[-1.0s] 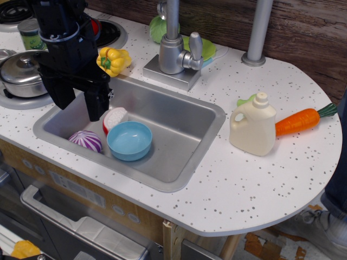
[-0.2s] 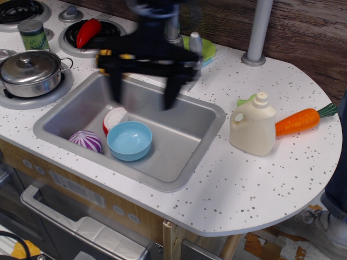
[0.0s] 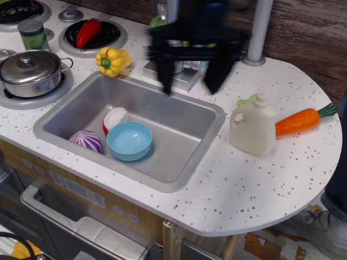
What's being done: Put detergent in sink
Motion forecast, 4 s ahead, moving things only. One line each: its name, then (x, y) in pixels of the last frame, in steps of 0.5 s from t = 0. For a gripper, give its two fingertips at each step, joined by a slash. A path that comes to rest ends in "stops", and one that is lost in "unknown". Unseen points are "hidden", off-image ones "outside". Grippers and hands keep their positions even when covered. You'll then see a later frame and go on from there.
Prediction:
cream detergent bottle: (253, 128) (253, 128) (253, 128) (251, 131) (248, 134) (195, 106) (179, 116) (177, 135) (176, 147)
black robot gripper: (168, 95)/(213, 94) (210, 98)/(246, 87) (253, 101)/(278, 81) (247, 117)/(270, 97) (242, 132)/(262, 113) (186, 99)/(212, 88) (166, 113)/(192, 103) (160, 128)/(189, 119) (157, 137)/(187, 128)

